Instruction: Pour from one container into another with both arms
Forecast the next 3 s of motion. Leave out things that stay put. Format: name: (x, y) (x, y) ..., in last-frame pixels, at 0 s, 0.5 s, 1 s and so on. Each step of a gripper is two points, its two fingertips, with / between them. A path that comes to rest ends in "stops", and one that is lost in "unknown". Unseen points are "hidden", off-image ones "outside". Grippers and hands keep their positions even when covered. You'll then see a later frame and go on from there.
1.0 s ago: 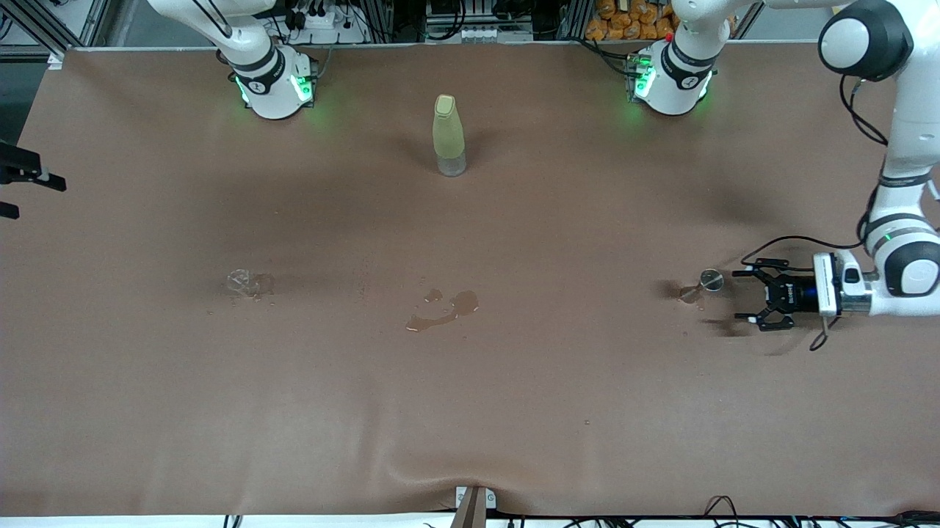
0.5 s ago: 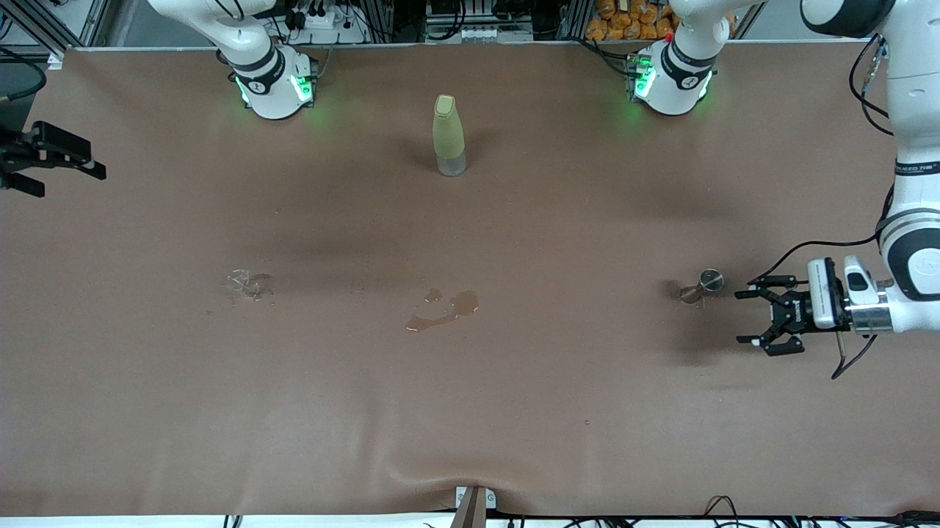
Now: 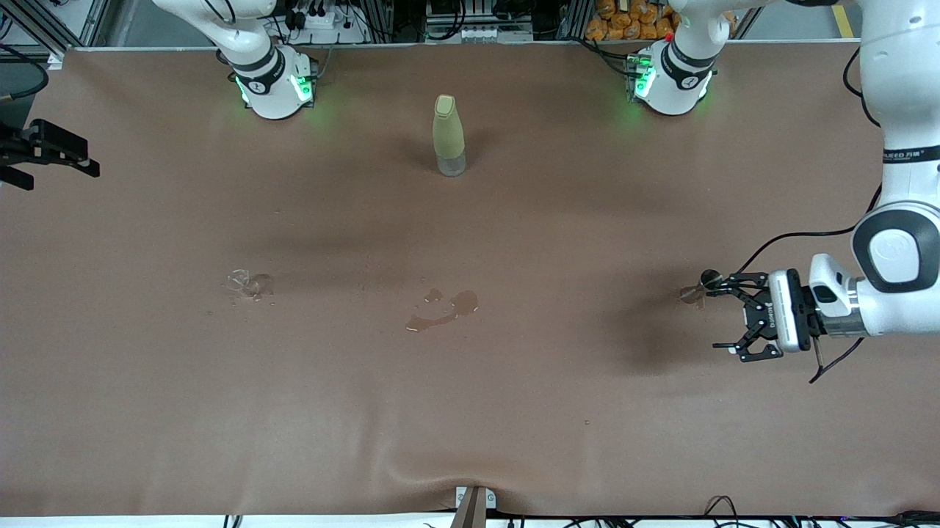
robot's left gripper: (708, 298)/(715, 345) (686, 299)/(710, 342) (705, 298)/(749, 323) (736, 276)/(787, 278) (761, 232)/(818, 235) (780, 233)/(840, 234) (781, 233)/(842, 234)

